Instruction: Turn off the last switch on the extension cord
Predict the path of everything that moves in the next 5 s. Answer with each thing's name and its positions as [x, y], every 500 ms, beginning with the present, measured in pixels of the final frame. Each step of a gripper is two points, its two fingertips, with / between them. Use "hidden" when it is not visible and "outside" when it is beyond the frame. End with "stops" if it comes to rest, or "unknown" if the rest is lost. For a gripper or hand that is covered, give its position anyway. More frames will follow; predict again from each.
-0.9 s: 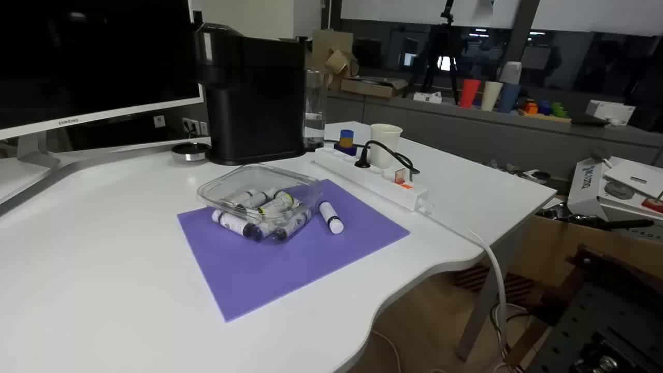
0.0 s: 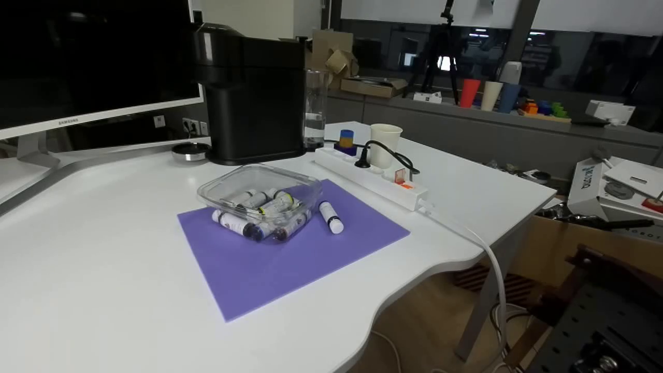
black robot gripper: outside outside [424, 21]/[464, 18] [423, 69]/[459, 63] [423, 110]/[455, 101] [418, 129]/[443, 119] [414, 164]/[425, 158] [410, 171]/[418, 167] [406, 178]/[411, 176] [403, 184]/[408, 182] [403, 186]/[408, 184]

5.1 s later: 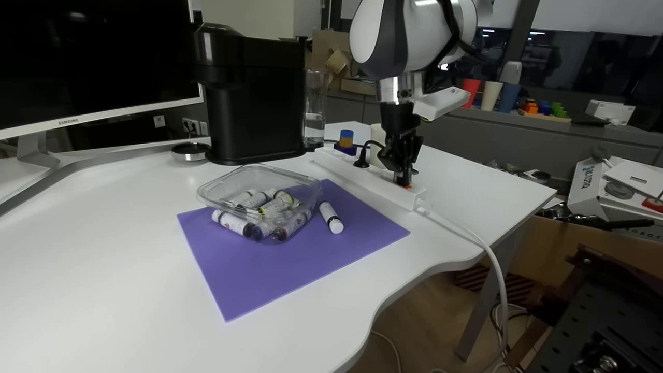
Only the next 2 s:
black robot gripper: [403, 187]/[408, 184] [393, 184]/[402, 178] [384, 181]/[395, 172] [377, 160]/[397, 146] [373, 136]/[403, 116]

